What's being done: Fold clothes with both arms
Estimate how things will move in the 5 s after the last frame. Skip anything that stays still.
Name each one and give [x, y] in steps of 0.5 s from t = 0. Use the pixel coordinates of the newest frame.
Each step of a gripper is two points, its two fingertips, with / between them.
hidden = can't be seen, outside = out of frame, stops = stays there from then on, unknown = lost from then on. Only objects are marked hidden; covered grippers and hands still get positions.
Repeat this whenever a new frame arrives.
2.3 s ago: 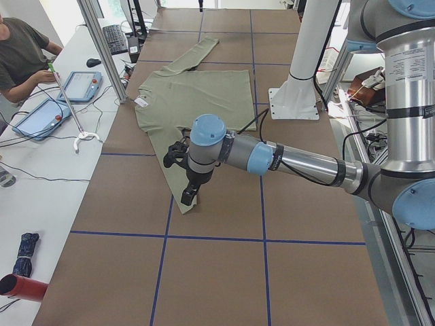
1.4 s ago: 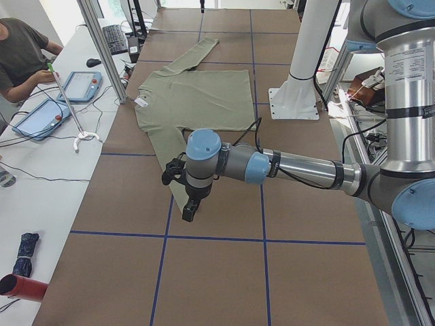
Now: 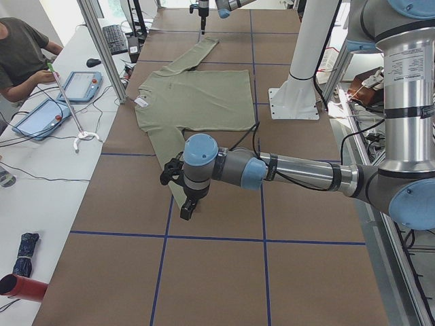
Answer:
robot's left gripper: [188, 216]/[200, 195] [188, 215]/[199, 194] [188, 215]/[199, 194] [187, 213]/[199, 193] [187, 212]/[199, 191] [185, 206]/[198, 186] [185, 206]/[198, 186] [185, 205]/[197, 185] [184, 205]/[197, 186] [179, 212]/[188, 190] [176, 223]/[181, 202]
robot's right gripper: [204, 35]/[205, 30] [205, 37]/[207, 32] [207, 39]/[209, 35] [208, 38]/[209, 38] [207, 38]/[207, 38] [200, 39]/[201, 39] [185, 57]/[186, 57] [175, 85]/[175, 85] [175, 104]/[177, 102] [172, 100]/[180, 98] [182, 76]/[190, 75]

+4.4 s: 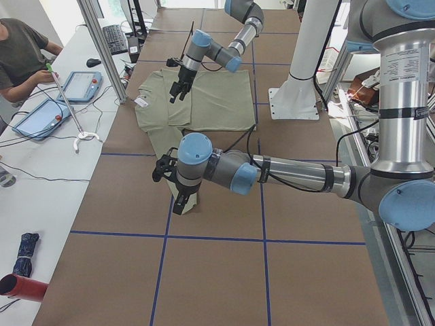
olive green long-sleeve shirt: [188, 114] [188, 114] [188, 114] [188, 114] [188, 114] [188, 114] [188, 113] [189, 111] [192, 107] [194, 103] [195, 102]
robot's left gripper: [180, 210]/[190, 188] [177, 223]/[182, 201] [174, 217]/[178, 196] [182, 212]/[184, 195] [185, 213]/[187, 198] [186, 214]/[187, 202] [185, 203]/[185, 203] [183, 167]/[183, 167] [184, 114]/[184, 113] [182, 74]/[182, 74] [192, 68]/[191, 67]
robot's right gripper: [172, 104]/[180, 101] [179, 80]/[188, 79] [191, 58]/[198, 58] [193, 54]/[200, 54] [193, 54]/[200, 54] [193, 54]/[200, 54] [193, 54]/[200, 54] [193, 50]/[200, 50] [192, 44]/[199, 43] [196, 38]/[201, 35] [198, 36]/[202, 33]

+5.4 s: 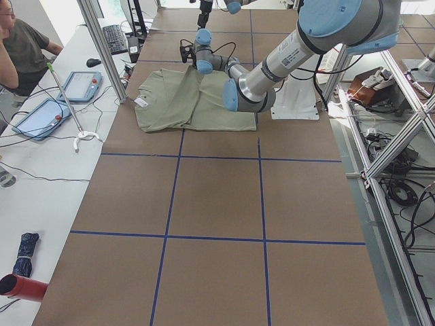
robot's left gripper: [194, 66]/[194, 66] [193, 67]/[192, 59] [196, 72]/[194, 60] [199, 84]/[197, 71] [204, 87]/[203, 74] [208, 90]/[207, 77] [208, 90]/[207, 77] [208, 90]/[208, 77] [209, 90]/[208, 76] [210, 93]/[209, 79] [229, 109]/[226, 97]
robot's right gripper: [200, 33]/[204, 30] [201, 33]/[204, 30] [202, 36]/[206, 33] [207, 48]/[211, 45] [220, 53]/[225, 50] [233, 65]/[239, 62] [243, 72]/[249, 68] [245, 72]/[249, 70] [247, 73]/[249, 71] [249, 72]/[249, 72] [250, 70]/[250, 70]

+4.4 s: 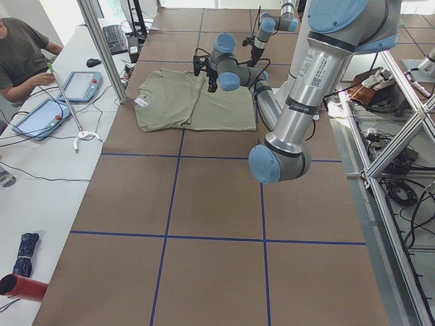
olive green long-sleeve shirt: [195, 101] [195, 100] [196, 100] [196, 100] [196, 100] [196, 100] [196, 99] [199, 100] [206, 101] [207, 102] [199, 102]
robot's left gripper: [209, 91]/[208, 77] [226, 106]/[223, 94] [244, 123]/[240, 111] [257, 131]/[251, 120] [259, 131]/[255, 124] [258, 131]/[255, 125] [256, 128]/[256, 128] [260, 123]/[260, 123] [273, 121]/[273, 120] [279, 115]/[278, 115] [252, 101]/[252, 101]
robot's right gripper: [249, 72]/[249, 72] [250, 70]/[250, 70] [250, 69]/[250, 69] [250, 69]/[250, 69] [250, 69]/[250, 69] [250, 69]/[250, 69] [250, 69]/[250, 69] [253, 68]/[253, 68] [263, 68]/[263, 68] [266, 66]/[266, 66] [250, 56]/[250, 56]

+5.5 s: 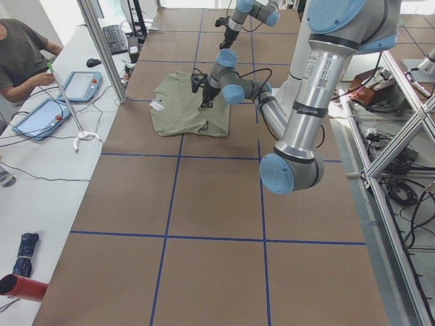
olive green long-sleeve shirt: [192, 103] [188, 104] [185, 104] [184, 104] [184, 104] [184, 104] [184, 104] [188, 103] [192, 101] [198, 99] [219, 91]
robot's left gripper: [201, 107]/[201, 107] [170, 118]/[170, 118] [157, 124]/[157, 124] [156, 129]/[156, 127] [156, 125]/[156, 119] [157, 123]/[157, 117] [157, 123]/[158, 117] [157, 123]/[158, 117] [157, 122]/[158, 116] [165, 116]/[165, 110] [189, 105]/[189, 99]
robot's right gripper: [220, 57]/[220, 57] [193, 60]/[193, 60] [183, 68]/[183, 68] [181, 69]/[181, 69] [183, 68]/[188, 64] [196, 67]/[204, 65] [204, 74]/[212, 71] [208, 76]/[214, 74] [213, 74]/[213, 74] [235, 68]/[236, 68] [264, 69]/[264, 68]

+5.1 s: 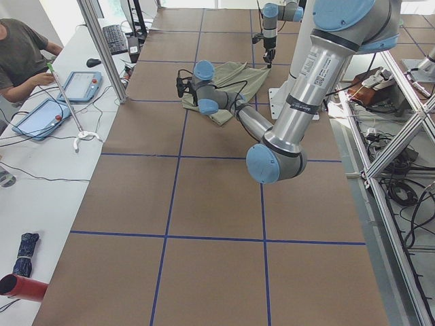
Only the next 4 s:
olive green long-sleeve shirt: [224, 89] [230, 88] [230, 88] [230, 88] [230, 88] [226, 92] [221, 96] [214, 100] [206, 103]
robot's left gripper: [195, 103]/[194, 96] [211, 105]/[209, 96] [225, 118]/[221, 107] [230, 123]/[227, 113] [227, 125]/[224, 117] [223, 123]/[222, 122] [193, 119]/[193, 119] [157, 114]/[157, 113] [159, 116]/[158, 106]
robot's right gripper: [270, 69]/[270, 69] [279, 70]/[282, 66] [255, 63]/[263, 59] [237, 61]/[245, 58] [236, 61]/[244, 58] [236, 61]/[244, 58] [235, 61]/[244, 58] [234, 60]/[242, 58] [228, 65]/[237, 63]

